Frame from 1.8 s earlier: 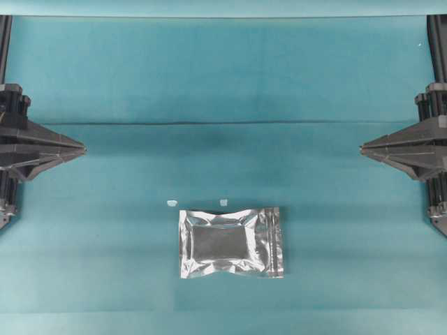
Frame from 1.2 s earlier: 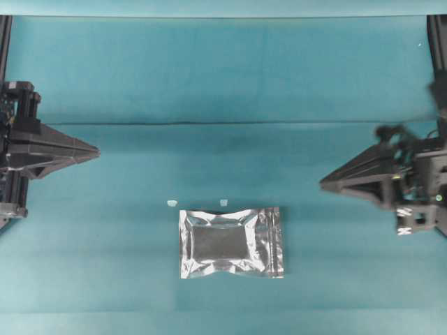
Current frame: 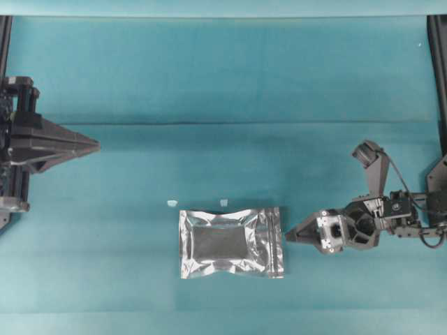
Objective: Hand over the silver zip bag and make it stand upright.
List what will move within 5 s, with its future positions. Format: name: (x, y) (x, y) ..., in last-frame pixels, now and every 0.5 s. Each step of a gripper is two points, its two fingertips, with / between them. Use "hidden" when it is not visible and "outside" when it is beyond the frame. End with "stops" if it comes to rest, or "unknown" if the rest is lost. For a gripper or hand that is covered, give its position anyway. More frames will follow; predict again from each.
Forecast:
silver zip bag: (231, 243) (231, 243) (231, 243) (231, 243) (231, 243) (230, 242) (235, 244) (249, 240) (251, 216) (241, 194) (238, 189)
robot's left gripper: (99, 144)/(99, 144) (100, 141)/(100, 141) (101, 140)/(101, 140) (99, 140)/(99, 140) (97, 141)/(97, 141) (98, 141)/(98, 141) (91, 142)/(91, 142) (85, 141)/(85, 141) (84, 141)/(84, 141) (87, 146)/(87, 146) (90, 151)/(90, 151)
robot's right gripper: (286, 235)/(305, 231) (279, 235)/(301, 231) (265, 237)/(289, 234) (247, 236)/(271, 234) (263, 235)/(269, 235) (261, 233)/(263, 232) (256, 234)/(258, 233) (263, 230)/(265, 228) (250, 204)/(251, 200) (233, 173)/(233, 170) (230, 174)/(229, 170)

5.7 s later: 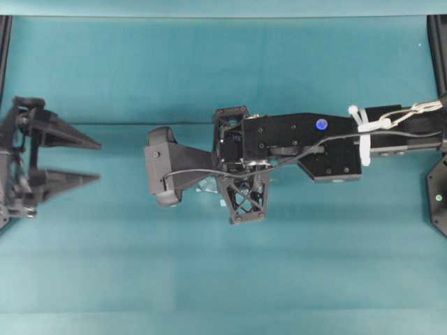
robot's left gripper: (107, 139)/(104, 184) (138, 150)/(138, 194) (190, 154)/(194, 194) (218, 155)/(223, 195) (230, 159)/(236, 197) (231, 171)/(233, 185) (230, 171)/(233, 185) (230, 172)/(231, 186) stops
robot's right gripper: (229, 176)/(228, 172) (226, 176)/(225, 172) (227, 175)/(226, 171) (228, 173)/(227, 169) (227, 170)/(226, 166) (227, 169)/(227, 166) (229, 169)/(228, 166) (227, 193)/(223, 158) (241, 182)/(242, 135) (275, 171)/(282, 123) (303, 169)/(308, 119)

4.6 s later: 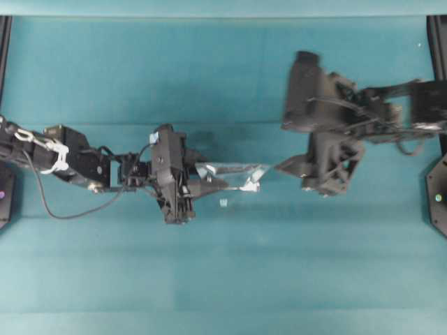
robot's right gripper: (278, 170)/(285, 122) (306, 169)/(312, 119) (324, 170)/(328, 120) (326, 170)/(330, 120) stops

